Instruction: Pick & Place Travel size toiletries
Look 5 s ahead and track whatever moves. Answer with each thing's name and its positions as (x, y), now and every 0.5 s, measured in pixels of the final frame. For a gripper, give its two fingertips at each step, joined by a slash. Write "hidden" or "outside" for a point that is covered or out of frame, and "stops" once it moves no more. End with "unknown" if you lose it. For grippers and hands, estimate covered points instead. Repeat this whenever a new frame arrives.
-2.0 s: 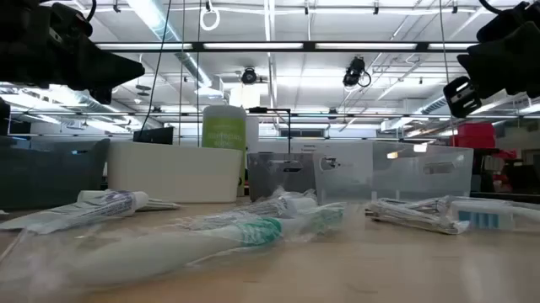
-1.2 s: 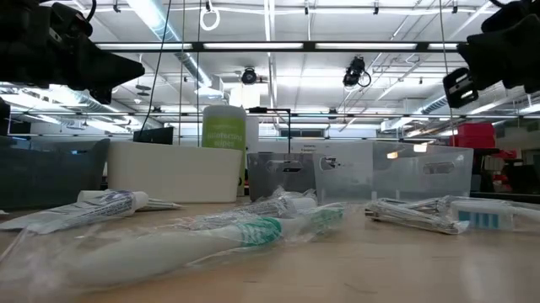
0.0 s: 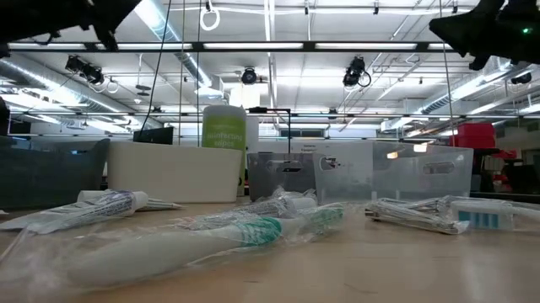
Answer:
white toothpaste tube: (251, 214) (251, 214) (251, 214) (251, 214) (256, 214) (246, 178) (157, 61) (30, 124) hidden hidden hidden
robot's left gripper: outside (222, 11)/(223, 0) (231, 92)/(228, 79) (248, 159)/(237, 140) (244, 227)/(238, 232) (238, 174)/(237, 174) (162, 69)/(162, 65) outside outside (139, 5)/outside (91, 108)/(37, 82)
robot's right gripper: (426, 25)/(426, 28) (399, 51)/(399, 58) (391, 30)/(381, 46) (342, 22)/(333, 41) outside outside/(324, 0) outside/(325, 14) outside/(327, 11) outside/(327, 5) outside/(325, 9) outside/(326, 17)

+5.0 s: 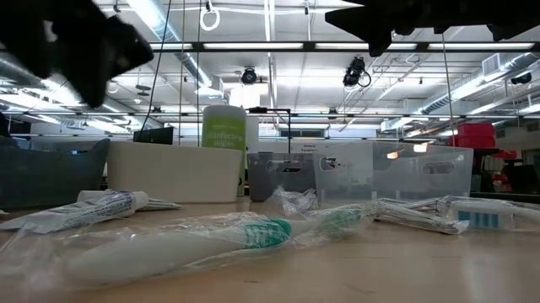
robot's left gripper: (91, 108)/(37, 82) outside outside outside outside (176, 85)/(174, 86) (187, 148)/(188, 149) (177, 168)/(180, 170) (192, 119)/(194, 119) (198, 58)/(199, 51) (212, 54)/(212, 47)
robot's right gripper: outside/(326, 17) outside/(326, 19) outside/(326, 19) outside/(325, 12) outside/(326, 15) outside/(326, 15) outside/(326, 16) (335, 12)/(328, 31) (337, 23)/(330, 42) (337, 36)/(330, 53) (298, 8)/(294, 30)

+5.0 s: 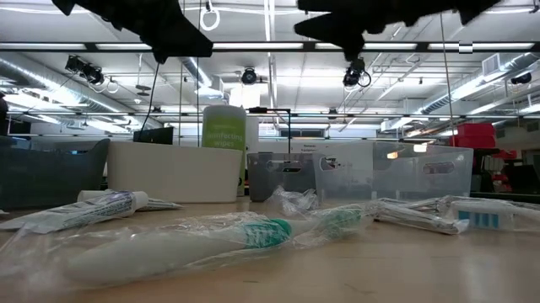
wrapped blue-bristled toothbrush: (505, 215) (505, 215) (443, 152) (382, 89) (336, 94) (300, 143) (291, 159) (292, 175) stops
robot's right gripper: (298, 8)/(294, 30) (498, 134)/(488, 149) outside (456, 124)/(456, 125) (295, 38)/(296, 38) (281, 144)/(284, 145) (284, 129)/(293, 133) (324, 63)/(325, 83) (377, 99)/(381, 125) (400, 156)/(401, 178) (413, 183)/(411, 195)

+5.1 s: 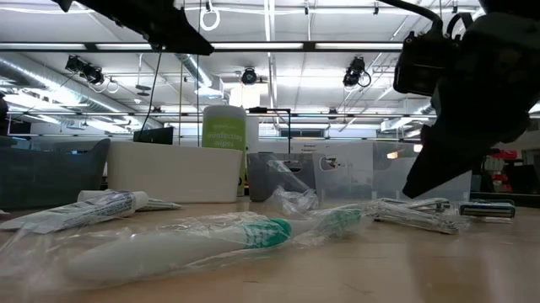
packet of cotton swabs: (417, 218) (417, 218) (417, 218) (417, 218) (415, 217) (422, 219) (435, 217) (414, 174) (387, 129) (401, 182) (403, 199)
robot's left gripper: (210, 53)/(213, 51) (201, 38)/(207, 39) outside (211, 42)/(216, 37) (219, 24)/(223, 16) (218, 28)/(221, 21) (218, 31)/(221, 24) (217, 33)/(220, 26) (222, 47)/(226, 41) (228, 58)/(232, 53) (230, 56)/(233, 49)
robot's right gripper: (411, 184)/(407, 194) (419, 196)/(415, 205) (403, 189)/(404, 197) (393, 170)/(394, 186) (372, 202)/(372, 203) (371, 160)/(374, 160) (406, 236)/(412, 230) (389, 134)/(389, 135) (381, 144)/(382, 143) (372, 158)/(373, 156) (315, 106)/(320, 110)

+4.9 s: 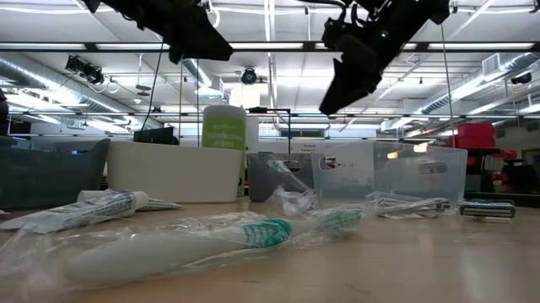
white toothpaste tube: (127, 200) (127, 200) (127, 200) (127, 200) (126, 200) (124, 200) (121, 200) (121, 198) (145, 109) (43, 128) hidden
white plastic bin: (174, 173) (174, 173) (174, 173) (174, 173) (176, 174) (181, 174) stops
dark grey plastic bin: (51, 175) (51, 175) (51, 175) (51, 175) (53, 175) (60, 175) (66, 174) stops
robot's left gripper: (229, 57)/(233, 51) (233, 50)/(236, 39) (232, 52)/(236, 41) (231, 65)/(232, 54) (184, 118)/(178, 109) (132, 196)/(129, 194) (121, 198)/(119, 198) (120, 197)/(120, 197) (144, 102)/(144, 102) (23, 92)/(22, 92) (1, 124)/outside
robot's right gripper: (321, 111)/(325, 113) (311, 103)/(315, 107) (315, 105)/(317, 109) (316, 104)/(317, 109) (313, 98)/(315, 105) (306, 86)/(307, 94) (306, 86)/(307, 94) (306, 87)/(307, 94) (306, 87)/(307, 94) (310, 91)/(311, 98) (310, 90)/(311, 98)

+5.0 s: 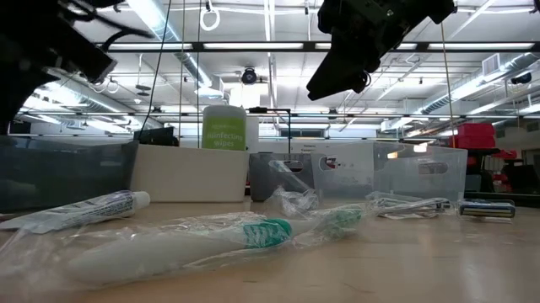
dark-handled razor: (483, 209) (483, 209) (483, 209) (483, 209) (483, 209) (467, 185) (440, 147) (413, 108) (314, 32) (297, 19) (294, 14)
clear plastic bin: (389, 175) (389, 175) (389, 175) (389, 175) (389, 175) (392, 175) (397, 176) (402, 176) stops
robot's left gripper: (1, 124)/outside (162, 34)/(160, 27) (209, 45)/(207, 38) (202, 107)/(191, 110) (195, 56)/(192, 55) (193, 64)/(192, 60) (202, 67)/(202, 63) (208, 83)/(209, 79) (235, 106)/(234, 101) (295, 37)/(296, 28) (300, 9)/outside
robot's right gripper: (310, 90)/(311, 98) (305, 84)/(306, 92) (319, 96)/(319, 103) (361, 93)/(353, 103) (471, 145)/(450, 146) (495, 202)/(463, 198) (468, 213)/(463, 212) (399, 118)/(395, 118) (295, 24)/(296, 26) (280, 5)/(282, 7) outside

